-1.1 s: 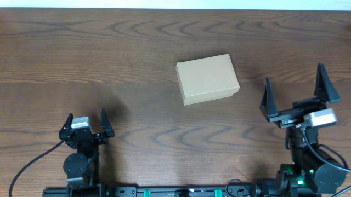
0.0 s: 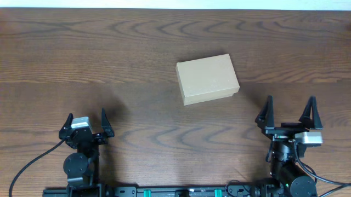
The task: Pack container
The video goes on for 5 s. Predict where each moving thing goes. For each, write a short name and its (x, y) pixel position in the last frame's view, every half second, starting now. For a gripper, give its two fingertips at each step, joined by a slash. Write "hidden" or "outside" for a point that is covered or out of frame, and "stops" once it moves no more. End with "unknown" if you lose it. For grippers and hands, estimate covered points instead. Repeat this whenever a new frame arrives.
robot's right gripper: (272, 97)/(309, 97) (275, 102)/(312, 103) (259, 100)/(291, 102) (254, 107)/(284, 110) (252, 109)/(281, 110) stops

